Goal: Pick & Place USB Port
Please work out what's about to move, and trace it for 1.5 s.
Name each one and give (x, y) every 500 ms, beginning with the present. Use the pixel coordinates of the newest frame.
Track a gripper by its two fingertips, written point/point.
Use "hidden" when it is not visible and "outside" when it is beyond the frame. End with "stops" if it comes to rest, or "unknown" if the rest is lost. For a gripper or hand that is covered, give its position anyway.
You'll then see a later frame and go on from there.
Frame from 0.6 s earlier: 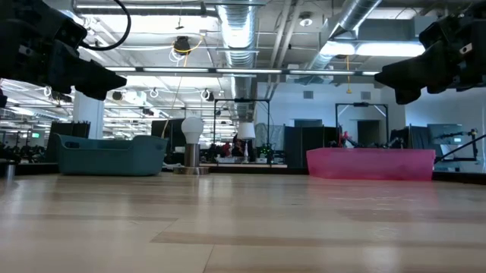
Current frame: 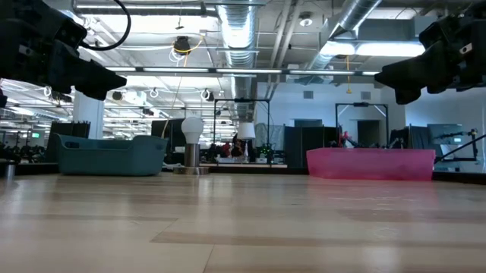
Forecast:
robot's left gripper: (125, 83)/(114, 77) (122, 92)/(110, 87) (120, 113)/(107, 109) (118, 125)/(105, 122)

